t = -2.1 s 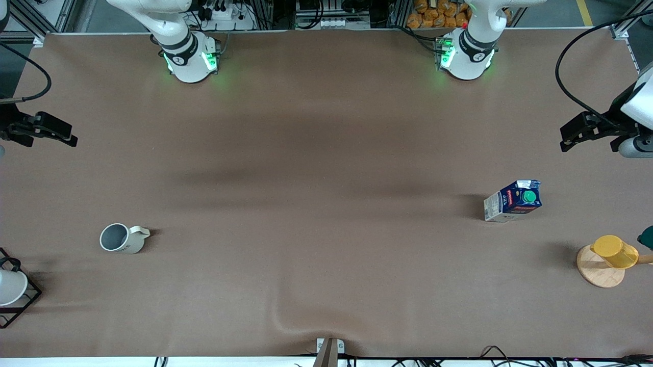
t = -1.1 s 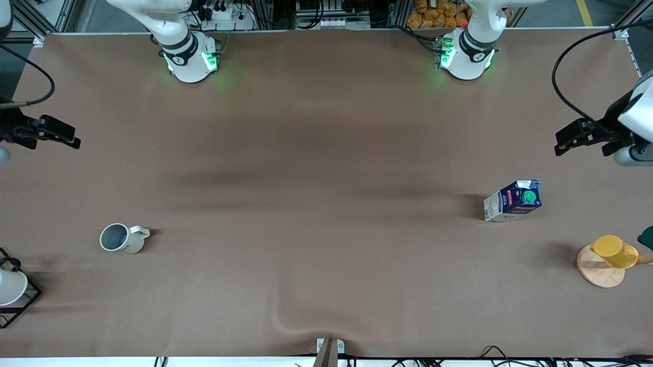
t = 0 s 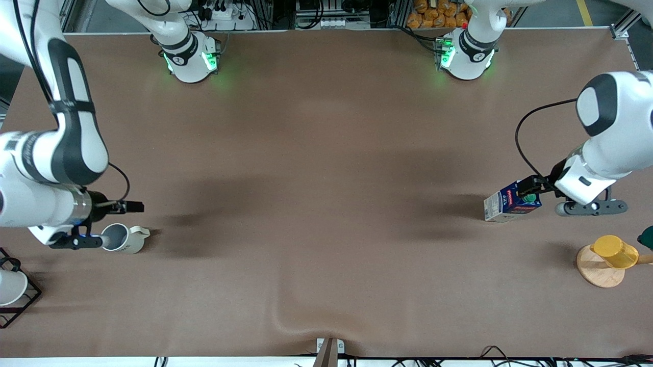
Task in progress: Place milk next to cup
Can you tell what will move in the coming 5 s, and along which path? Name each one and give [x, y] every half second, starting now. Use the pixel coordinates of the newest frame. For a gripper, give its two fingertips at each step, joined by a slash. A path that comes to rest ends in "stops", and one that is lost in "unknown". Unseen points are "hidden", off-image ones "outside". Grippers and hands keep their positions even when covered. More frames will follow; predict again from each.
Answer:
grey mug: [122, 239] [122, 239] [122, 239] [123, 239] [130, 245] [174, 245] [228, 237] [265, 229] [290, 221] [308, 211] [320, 205]
blue and white milk carton: [512, 201] [512, 201] [512, 201] [512, 201] [512, 201] [514, 204] [520, 212] [514, 208] [506, 203] [497, 200] [483, 194]
robot's left gripper: [521, 195]/[555, 194] [515, 197]/[547, 195] [514, 195]/[545, 193] [511, 195]/[541, 193] [511, 195]/[535, 194] [518, 198]/[531, 197] [527, 205]/[541, 203] [520, 199]/[535, 197] [510, 197]/[525, 195] [502, 189]/[518, 187] [487, 181]/[503, 180]
robot's right gripper: [111, 209]/[141, 208] [122, 234]/[150, 234] [121, 236]/[147, 237] [126, 238]/[134, 239] [136, 242]/[137, 242] [183, 238]/[184, 237] [236, 226]/[237, 225] [268, 220]/[270, 219] [300, 215]/[301, 215] [313, 206]/[315, 206] [327, 201]/[329, 200]

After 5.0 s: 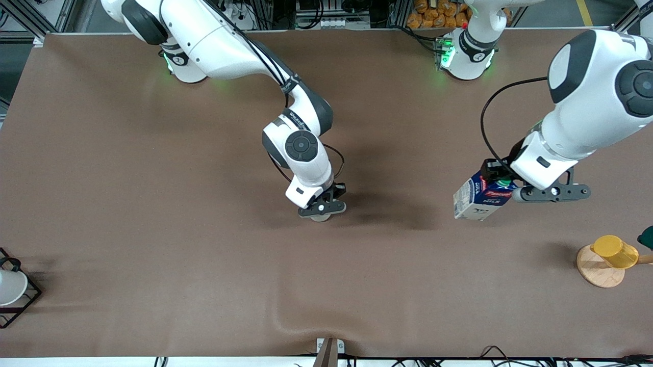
blue and white milk carton: [484, 195] [451, 185] [407, 172] [368, 161] [340, 157] [330, 166] [328, 169] [326, 169] [322, 164] [324, 167] [323, 169]
robot's left gripper: [487, 181]/[504, 180] [457, 173]/[473, 172] [409, 156]/[425, 154] [362, 146]/[376, 142] [329, 145]/[343, 141] [320, 154]/[333, 151] [319, 159]/[332, 156] [318, 160]/[331, 157] [313, 154]/[325, 152] [315, 158]/[328, 156] [315, 162]/[328, 160]
robot's right gripper: [327, 200]/[328, 200] [321, 204]/[337, 201] [301, 208]/[331, 203] [228, 215]/[261, 214] [153, 195]/[188, 197] [107, 191]/[141, 193] [105, 190]/[139, 191] [76, 179]/[112, 180] [56, 160]/[95, 158] [48, 150]/[88, 147] [37, 131]/[79, 128]

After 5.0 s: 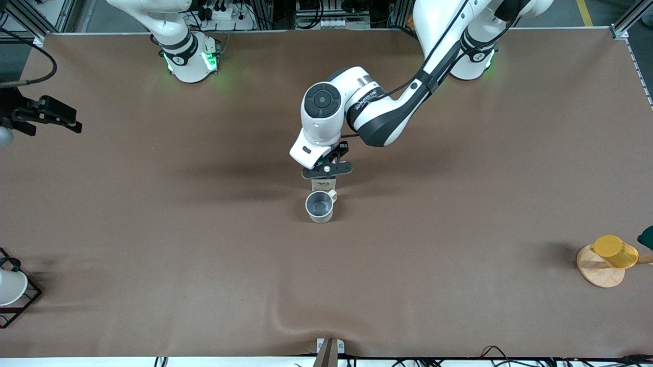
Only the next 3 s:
robot's left gripper: [315, 161]/[328, 160] [311, 165]/[332, 162] [320, 164]/[353, 158] [433, 162]/[474, 153] [517, 166]/[559, 154] [557, 158]/[601, 147] [565, 143]/[610, 135]
robot's right gripper: [38, 132]/[80, 129] [34, 127]/[76, 126] [30, 125]/[71, 125] [19, 124]/[60, 125] stops

